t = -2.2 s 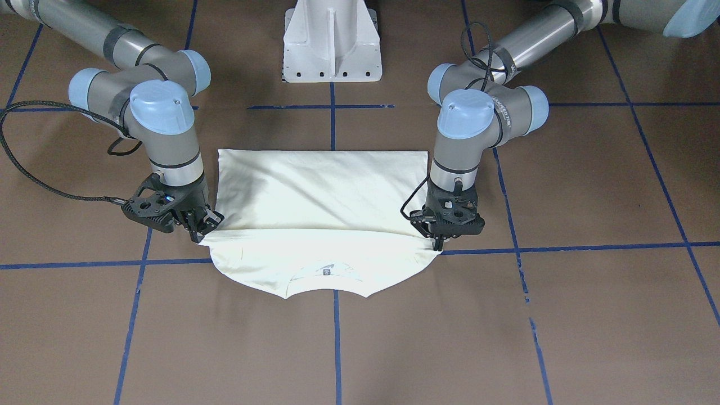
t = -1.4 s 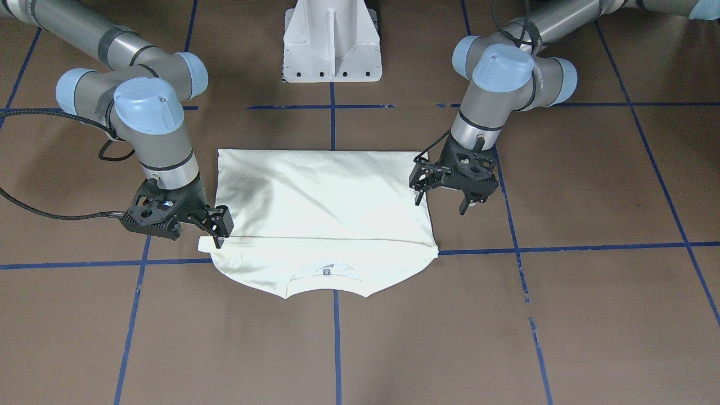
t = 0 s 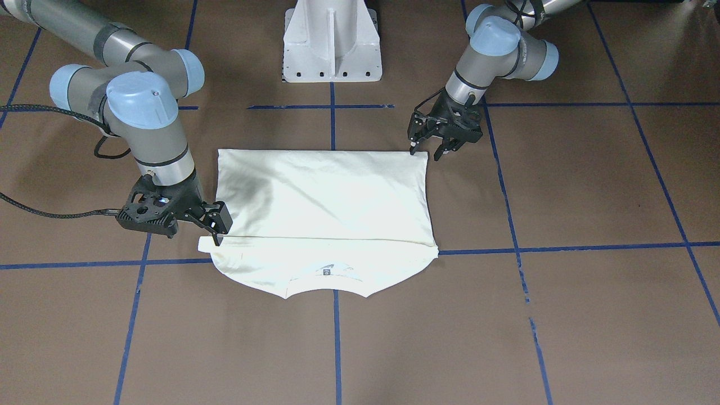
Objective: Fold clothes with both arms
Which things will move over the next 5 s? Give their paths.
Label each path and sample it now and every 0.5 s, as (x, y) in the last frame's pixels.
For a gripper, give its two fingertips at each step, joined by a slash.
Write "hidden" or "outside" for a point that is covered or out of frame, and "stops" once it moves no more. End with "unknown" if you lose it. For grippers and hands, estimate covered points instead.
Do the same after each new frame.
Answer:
white T-shirt: (324, 218) (324, 218) (326, 219) (354, 232) (378, 264) (389, 276) (391, 278) (391, 278) (391, 278) (390, 277) (380, 269)
robot's left gripper: (434, 159)/(412, 153) (425, 157)/(414, 154) (424, 157)/(423, 157) (472, 213)/(472, 213) (495, 320)/(495, 319) (516, 351)/(504, 349) (550, 324)/(506, 310) (552, 320)/(506, 305) stops
robot's right gripper: (218, 243)/(175, 236) (218, 243)/(175, 236) (219, 243)/(175, 237) (219, 244)/(176, 237) (221, 243)/(178, 236) (234, 236)/(191, 229) (285, 231)/(246, 224) (307, 240)/(275, 235) (314, 233)/(286, 229) (315, 230)/(291, 227) (306, 229)/(305, 228)

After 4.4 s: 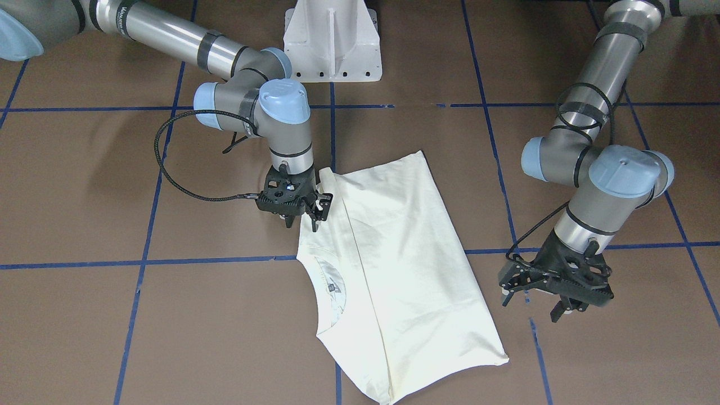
white T-shirt: (391, 278) (381, 270) (371, 262) (361, 255) (355, 249) (349, 243) stops
robot's right gripper: (315, 230)/(291, 227) (307, 229)/(303, 228) (306, 225)/(305, 225) (285, 192)/(285, 192) (274, 175)/(271, 175) (294, 150)/(261, 153) (314, 127)/(278, 135) (310, 133)/(289, 138) (310, 133)/(293, 137) (309, 134)/(302, 135) (307, 134)/(306, 135)

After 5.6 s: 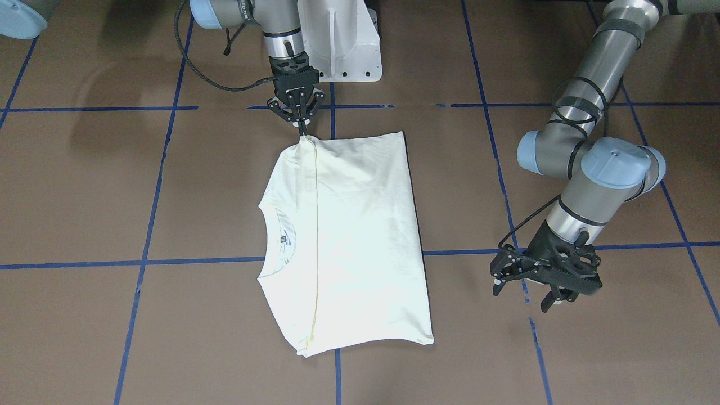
robot's left gripper: (540, 309)/(496, 293) (540, 303)/(496, 288) (537, 300)/(494, 285) (528, 295)/(485, 281) (468, 247)/(431, 236) (421, 175)/(390, 171) (396, 148)/(376, 148) (399, 144)/(380, 144) (393, 133)/(373, 133) (390, 129)/(371, 129) (381, 132)/(378, 132)
robot's right gripper: (300, 136)/(300, 136) (281, 128)/(280, 128) (295, 122)/(272, 123) (302, 129)/(265, 131) (289, 133)/(256, 136) (270, 142)/(240, 144) stops

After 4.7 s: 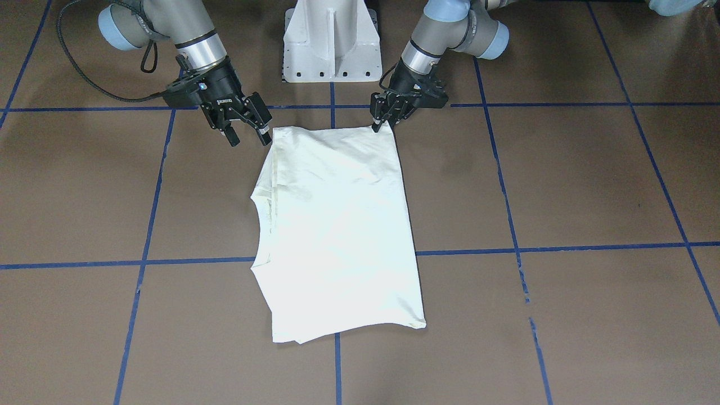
white T-shirt: (336, 233) (336, 233) (336, 233) (336, 233) (336, 233) (336, 233) (335, 227) (335, 217) (340, 196) (344, 176) (346, 177)
robot's left gripper: (388, 130)/(372, 130) (379, 132)/(378, 132) (377, 130)/(376, 130) (376, 129)/(375, 129) (376, 129)/(375, 129) (376, 129)/(375, 129) (375, 127)/(374, 127) (372, 82)/(370, 82) (383, 34)/(382, 33) (393, 94)/(392, 94) (401, 151)/(400, 151)
robot's right gripper: (267, 146)/(238, 146) (270, 152)/(243, 150) (286, 158)/(259, 149) (287, 156)/(262, 146) (288, 151)/(265, 142) (283, 150)/(276, 147) (281, 147)/(280, 147) (277, 116)/(276, 116) (266, 89)/(265, 88) (277, 133)/(276, 133) (288, 189)/(287, 188)

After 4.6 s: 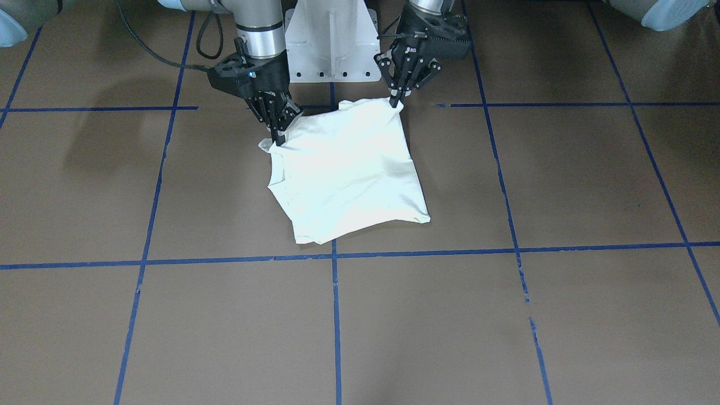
white T-shirt: (344, 172) (346, 178) (348, 184) stops
robot's left gripper: (395, 106)/(394, 106) (403, 159)/(401, 159) (408, 187)/(407, 188) (416, 189)/(402, 189) (441, 188)/(400, 182) stops
robot's right gripper: (280, 143)/(279, 143) (290, 195)/(289, 194) (294, 213)/(293, 212) (305, 216)/(285, 209) (331, 189)/(292, 186) (339, 188)/(300, 187) (332, 206)/(294, 204) (325, 243)/(284, 237) (327, 244)/(285, 237) (321, 233)/(292, 226) (312, 231)/(295, 227)

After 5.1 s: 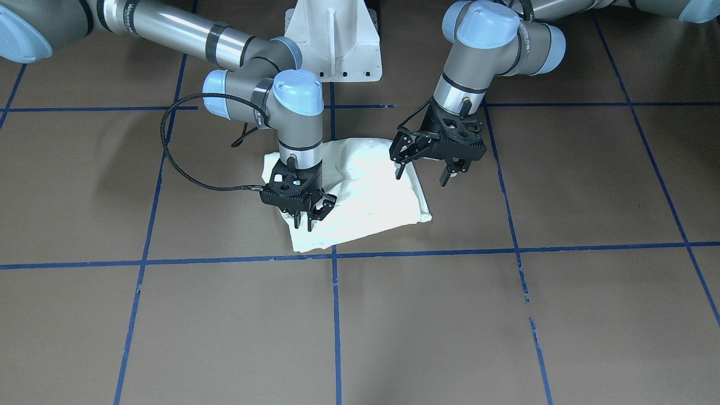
robot's left gripper: (440, 185)/(399, 178) (440, 185)/(399, 179) (440, 186)/(399, 179) (440, 185)/(399, 178) (441, 185)/(400, 178) (441, 185)/(400, 178) (440, 185)/(400, 178) (442, 184)/(402, 177) (416, 160)/(383, 144) (405, 152)/(375, 129) (405, 164)/(376, 140)
robot's right gripper: (311, 230)/(298, 227) (325, 218)/(293, 212) (324, 209)/(306, 206) (320, 214)/(302, 210) (315, 217)/(300, 214) (307, 220)/(306, 219) (294, 234)/(294, 233) (314, 239)/(287, 232) (324, 236)/(281, 229) (319, 233)/(276, 226) (316, 231)/(273, 224)

